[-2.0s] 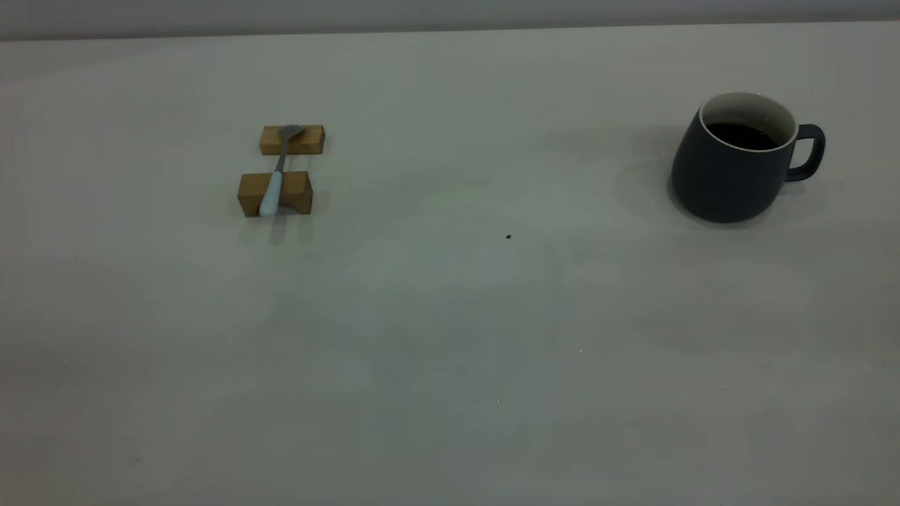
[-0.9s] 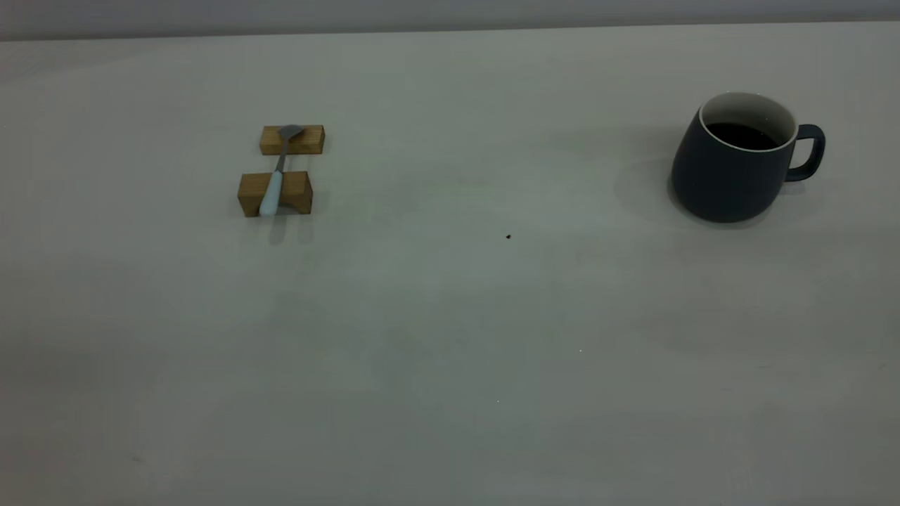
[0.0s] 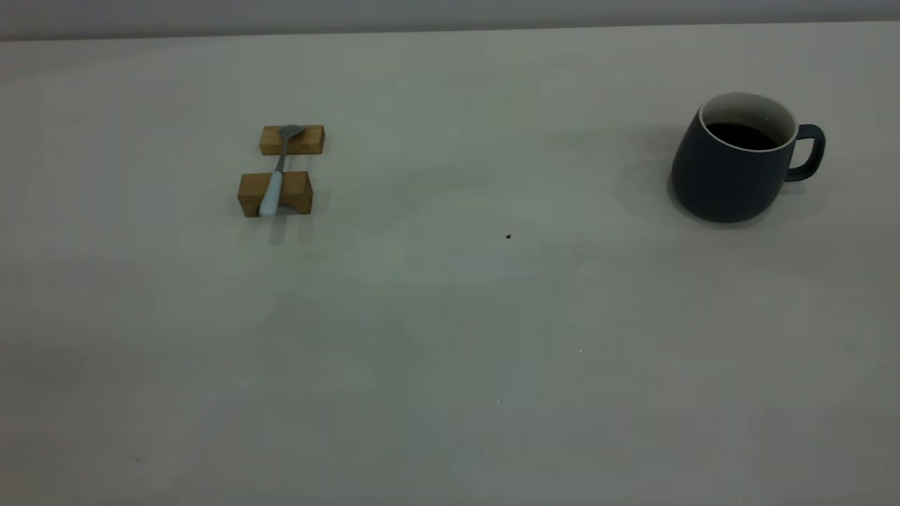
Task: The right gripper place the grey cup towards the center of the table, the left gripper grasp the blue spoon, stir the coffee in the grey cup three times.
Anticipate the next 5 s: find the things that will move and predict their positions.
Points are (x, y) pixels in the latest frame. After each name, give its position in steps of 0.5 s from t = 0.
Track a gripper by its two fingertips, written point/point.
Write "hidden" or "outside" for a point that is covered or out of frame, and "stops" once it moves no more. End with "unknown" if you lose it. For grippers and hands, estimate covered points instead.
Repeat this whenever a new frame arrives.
dark grey cup of coffee: (740, 157) (740, 157) (740, 157) (740, 157) (740, 157) (731, 158) (675, 163) (576, 179) (557, 180) (539, 181) (523, 181)
robot's right gripper: outside outside outside (858, 157)/(882, 101) (838, 174)/(838, 115) (812, 173)/(804, 114) (732, 183)/(724, 127) (608, 200)/(613, 145) (563, 191)/(578, 139) outside outside

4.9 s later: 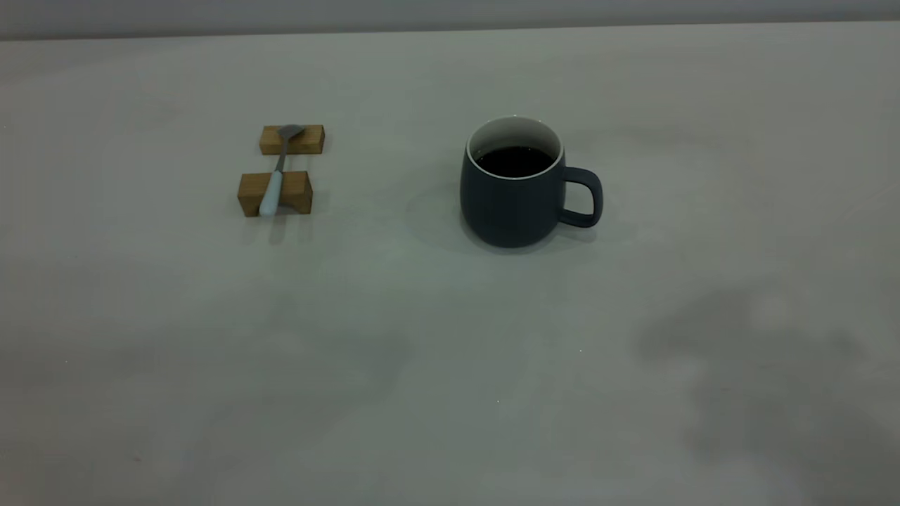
robot's left gripper: outside outside outside outside outside outside outside outside (142, 138)/(221, 130) (222, 198)/(289, 191) (248, 224)/(297, 219)

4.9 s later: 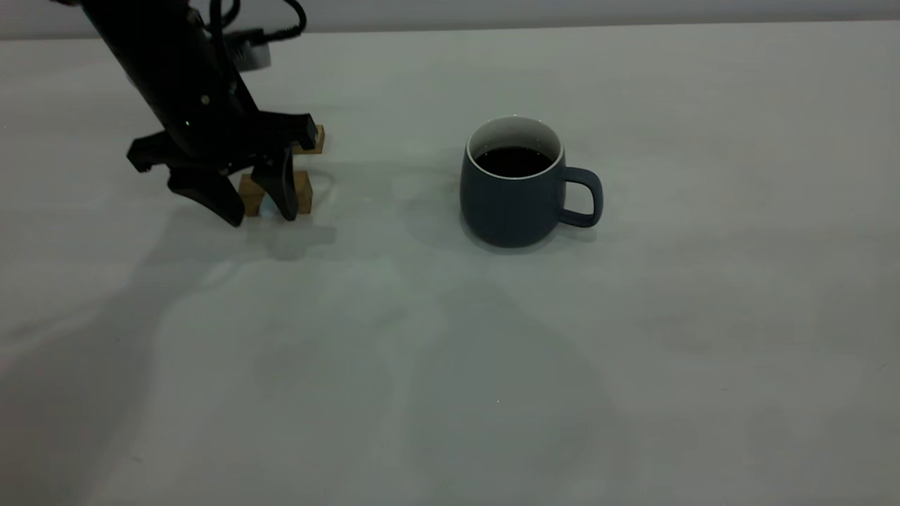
blue-handled spoon: (278, 171) (280, 165) hidden (443, 28) (532, 84) (528, 125) (516, 134) (504, 143) (526, 139) (543, 136) (503, 150)
robot's left gripper: (240, 218)/(295, 212) (273, 202)/(289, 199) (297, 26)/(316, 14) outside (596, 16)/(598, 5) (579, 81)/(580, 68) (598, 71)/(601, 57) (566, 115)/(569, 103) (580, 81)/(584, 66) (592, 103)/(595, 93) (530, 114)/(533, 103)

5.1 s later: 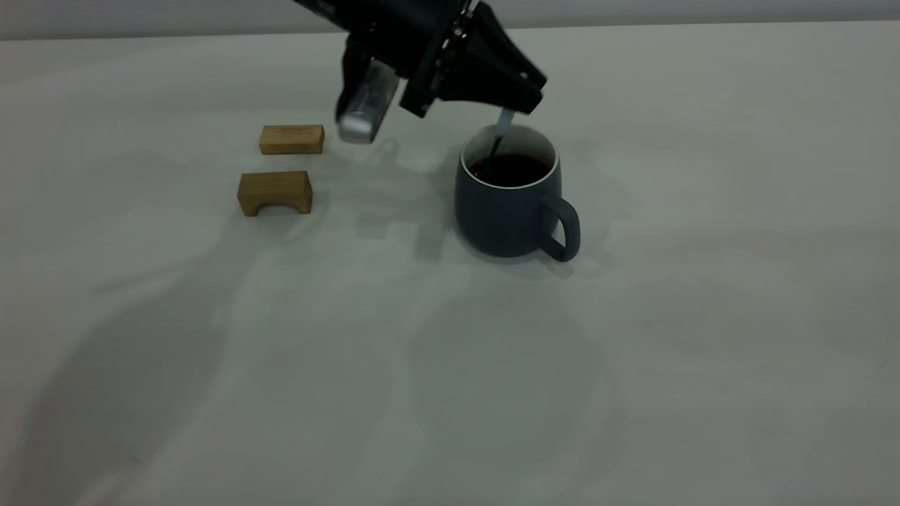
blue-handled spoon: (494, 153) (550, 156) (491, 164) (509, 159) (541, 161) stops
robot's left gripper: (543, 104)/(546, 92) (604, 111)/(607, 99) (533, 122)/(538, 111) (533, 123)/(539, 105) (535, 125)/(546, 99) (325, 29)/(359, 8) outside outside outside outside outside

